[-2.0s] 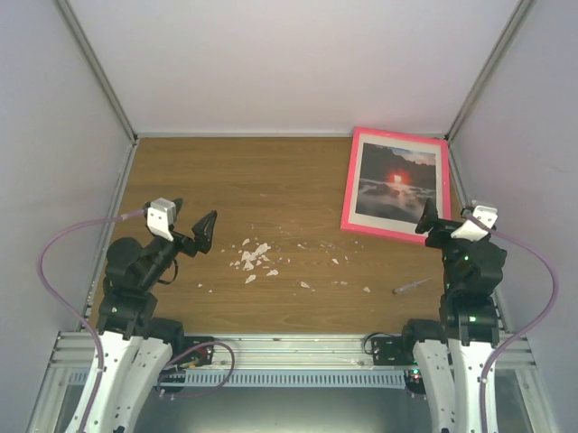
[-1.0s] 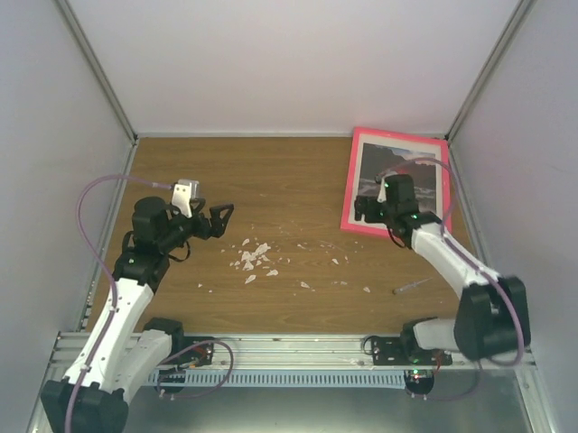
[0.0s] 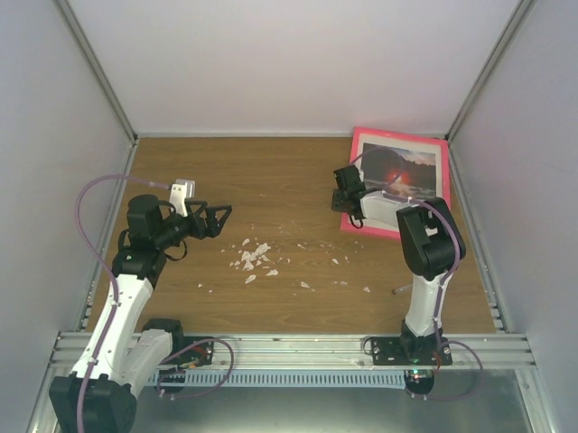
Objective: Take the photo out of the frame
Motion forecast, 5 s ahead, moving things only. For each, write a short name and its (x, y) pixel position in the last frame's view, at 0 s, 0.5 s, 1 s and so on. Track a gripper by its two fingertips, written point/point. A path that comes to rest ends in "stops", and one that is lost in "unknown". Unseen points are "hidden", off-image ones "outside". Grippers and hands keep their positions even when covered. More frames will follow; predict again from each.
pink picture frame: (398, 184) (370, 188) (322, 203) (306, 215) (300, 220) (299, 220) (294, 217) (289, 215) (284, 214) (283, 213) (273, 211)
robot's left gripper: (205, 203)/(230, 208) (209, 208)/(231, 210) (210, 226)/(230, 221) (214, 252)/(233, 240) (218, 260)/(237, 247) (223, 262)/(240, 248) (234, 258)/(247, 243) (246, 249)/(253, 241) (249, 247)/(255, 241) (250, 243)/(253, 239) (231, 229)/(234, 225)
robot's right gripper: (340, 200)/(352, 201) (320, 211)/(326, 211) (281, 248)/(287, 246) (269, 274)/(277, 269) (266, 278)/(276, 272) (270, 275)/(276, 272) (264, 266)/(270, 264) (258, 264)/(264, 261) (254, 262)/(260, 260) (255, 261)/(269, 253) (275, 276)/(296, 247)

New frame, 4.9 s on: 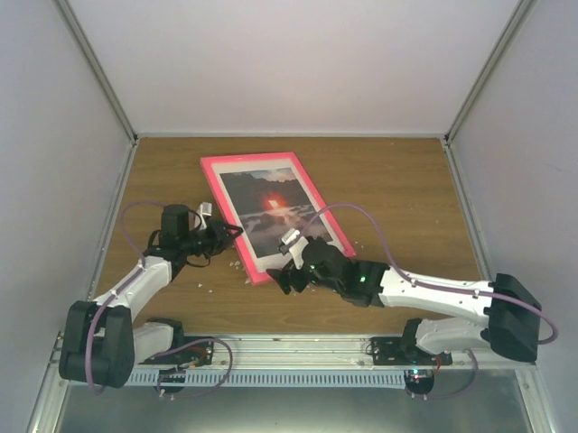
pink picture frame: (276, 211) (265, 209) (260, 208) (259, 208) (258, 208) (259, 201) (270, 186) (292, 177) (302, 190) (301, 206) (292, 224)
robot's left gripper: (237, 234)/(241, 230) (222, 228)/(225, 223) (221, 228)/(224, 223) (221, 227)/(223, 223) (221, 227)/(223, 222) (217, 225)/(221, 217) (188, 197)/(202, 184) (195, 211)/(210, 198) (222, 248)/(237, 235) (234, 266)/(251, 254) (235, 267)/(253, 256)
robot's right gripper: (268, 271)/(291, 245) (276, 275)/(294, 244) (271, 275)/(285, 250) (270, 266)/(280, 250) (270, 263)/(275, 255) (269, 258)/(274, 250) (285, 227)/(292, 221) (311, 215)/(319, 215) (318, 234)/(322, 238) (318, 247)/(320, 252) (313, 274)/(321, 285)

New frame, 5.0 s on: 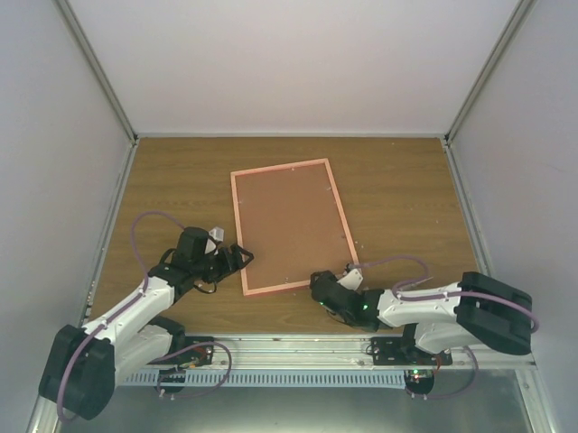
pink picture frame: (292, 225) (292, 226) (292, 226) (292, 227) (293, 237) (294, 245) stops
clear-handled screwdriver: (413, 285) (413, 285) (413, 285) (413, 285) hidden hidden hidden hidden (419, 296) stops
robot's left gripper: (235, 267)/(253, 256) (232, 267)/(252, 257) (234, 269)/(256, 259) (241, 272)/(264, 263) (241, 278)/(266, 273) (236, 280)/(263, 275) (225, 246)/(255, 244) (222, 239)/(253, 239) (232, 242)/(261, 243) stops
robot's right gripper: (313, 274)/(321, 286) (300, 261)/(323, 273) (335, 235)/(366, 240) (328, 258)/(357, 260) (326, 276)/(355, 276) (327, 274)/(358, 275) (333, 250)/(366, 254) (372, 258)/(399, 276) (384, 263)/(406, 282) (415, 254)/(438, 282) (410, 266)/(431, 293)

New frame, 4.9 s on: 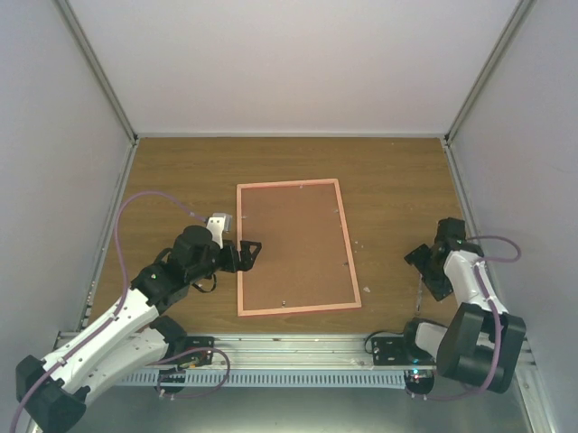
clear-handled screwdriver: (419, 296) (411, 295) (400, 289) (393, 277) (390, 270) (387, 272) hidden (324, 223) (310, 228) (291, 235) (276, 240)
robot's left gripper: (232, 242)/(260, 245) (231, 241)/(260, 244) (231, 241)/(259, 244) (231, 241)/(259, 244) (236, 242)/(263, 245) (241, 247)/(267, 249) (247, 248)/(271, 250) (259, 246)/(279, 248) (270, 240)/(283, 243) (271, 239)/(280, 240) (273, 236)/(278, 237)
robot's right gripper: (412, 264)/(433, 292) (407, 278)/(420, 293) (401, 279)/(404, 283) (392, 256)/(398, 261) (381, 270)/(393, 277) (380, 278)/(389, 282) (377, 271)/(381, 273) (339, 241)/(343, 240) (294, 252)/(297, 250) (285, 255)/(287, 252) (281, 262)/(283, 259)

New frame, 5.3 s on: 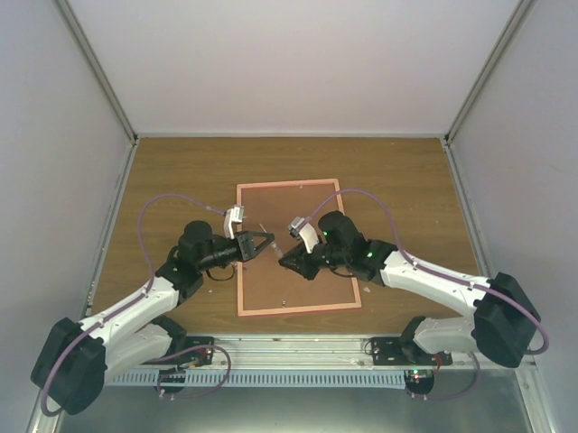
clear-handled screwdriver: (273, 243) (265, 247) (260, 249) (256, 249) (254, 248) (257, 250) (263, 259) (264, 270) (265, 275) (264, 273) (265, 268)
robot's left gripper: (272, 237)/(273, 237) (262, 240)/(263, 239) (257, 242)/(258, 241) (253, 244)/(253, 243) (253, 243)/(253, 242) (248, 249)/(252, 244) (227, 252)/(241, 243) (232, 263)/(244, 257) (236, 265)/(244, 261) stops
robot's right gripper: (280, 261)/(283, 259) (271, 263)/(278, 252) (270, 260)/(276, 249) (265, 260)/(272, 249) (263, 259)/(267, 251) (268, 258)/(270, 255) (273, 265)/(275, 261) (273, 276)/(275, 273) (270, 281)/(271, 278) (270, 278)/(271, 275) (271, 273)/(273, 270)

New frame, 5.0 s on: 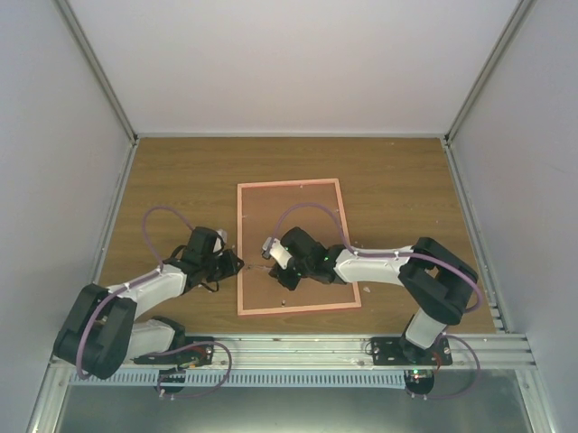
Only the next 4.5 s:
pink picture frame: (294, 244) (294, 245) (297, 247) (303, 256) (307, 267) stops
clear-handled screwdriver: (266, 268) (268, 256) (280, 252) (282, 245) (278, 236) stops
robot's left gripper: (238, 266)/(243, 264) (235, 256)/(245, 252) (240, 240)/(247, 238) (250, 248)/(255, 248) (251, 256)/(256, 255) stops
robot's right gripper: (271, 273)/(273, 270) (277, 263)/(279, 260) (288, 258)/(291, 255) (287, 250)/(290, 247) (284, 243)/(286, 240) stops

